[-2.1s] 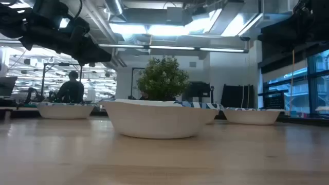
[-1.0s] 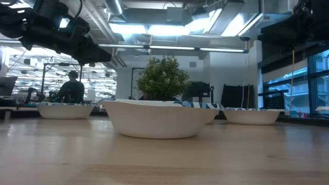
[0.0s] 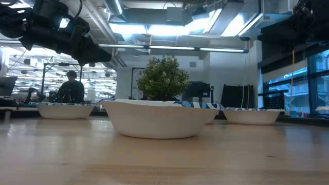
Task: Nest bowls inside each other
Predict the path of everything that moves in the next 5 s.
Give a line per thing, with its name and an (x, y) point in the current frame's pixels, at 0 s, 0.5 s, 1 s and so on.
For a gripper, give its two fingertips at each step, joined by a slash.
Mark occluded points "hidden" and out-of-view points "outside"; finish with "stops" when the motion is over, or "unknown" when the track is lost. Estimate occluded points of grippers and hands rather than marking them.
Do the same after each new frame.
robot's right gripper: (260, 31)/(257, 38) (260, 29)/(257, 36) (249, 20)/(249, 25) (256, 13)/(257, 18) (271, 42)/(270, 46) (259, 73)/(258, 74) (258, 75)/(256, 75) (244, 79)/(244, 79) (244, 101)/(244, 98) (253, 98)/(252, 98) (249, 89)/(249, 92)

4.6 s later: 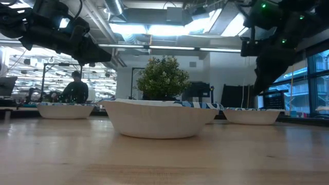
blue-patterned white paper bowl: (252, 116) (252, 116) (252, 116) (252, 116) (251, 116) (249, 115) (239, 108) (235, 87) (223, 66) (209, 49) (176, 58)
robot's right gripper: (254, 95)/(253, 96) (251, 91)/(251, 93) (257, 107)/(256, 105) (258, 113)/(257, 109) (256, 112)/(257, 110) (254, 111)/(254, 111) (248, 101)/(248, 101) (239, 70)/(239, 70) (232, 38)/(232, 38) (231, 18)/(231, 18) (197, 31)/(197, 31)

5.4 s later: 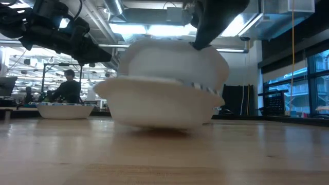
blue-patterned white paper bowl: (160, 103) (156, 118) (153, 118) (159, 119) stops
blue-patterned white paper bowl: (173, 75) (171, 66) (168, 69) (162, 109) stops
robot's right gripper: (199, 49)/(199, 49) (196, 37)/(196, 37) (189, 39)/(188, 42) (195, 56)/(191, 62) (196, 51)/(194, 52) (196, 51)/(195, 52) (225, 67)/(223, 69) (212, 73)/(211, 75) (207, 72)/(206, 73) (208, 71)/(206, 74) (209, 77)/(205, 79)

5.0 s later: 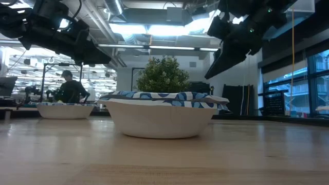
blue-patterned white paper bowl: (197, 115) (197, 115) (197, 115) (200, 115) (200, 110) (191, 98) (182, 76) (173, 67) (168, 66) (168, 74) (168, 78)
robot's right gripper: (209, 77)/(205, 79) (212, 98)/(208, 97) (206, 105)/(202, 104) (206, 112)/(203, 111) (204, 111)/(204, 111) (197, 93)/(197, 93) (190, 59)/(190, 59) (192, 24)/(192, 24) (184, 51)/(184, 52) (186, 51)/(185, 53) (189, 55)/(187, 56)

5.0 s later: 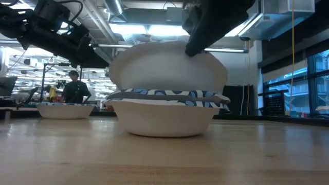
blue-patterned white paper bowl: (168, 78) (166, 95) (167, 104) stops
blue-patterned white paper bowl: (326, 113) (326, 113) (326, 113) (326, 113) (326, 113) (326, 113) (326, 113) (326, 113) (326, 114) (326, 115) (317, 105)
robot's right gripper: (189, 55)/(187, 56) (192, 51)/(182, 61) (211, 27)/(200, 40) (261, 22)/(247, 35) outside outside/(325, 61) outside outside/(317, 100) outside/(328, 121) outside outside

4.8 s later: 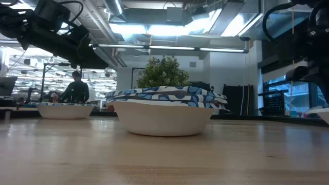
blue-patterned white paper bowl: (324, 115) (306, 89) (229, 49) (187, 69) (165, 84) (164, 95) (166, 100) stops
robot's right gripper: outside (297, 77)/(297, 77) (217, 46)/(217, 46) (179, 59)/(179, 59) (160, 71)/(160, 72) (154, 69)/(155, 72) (127, 43)/(129, 49) (137, 34)/(137, 41) (185, 13)/(185, 18) (223, 31)/(222, 35) (233, 59)/(234, 61)

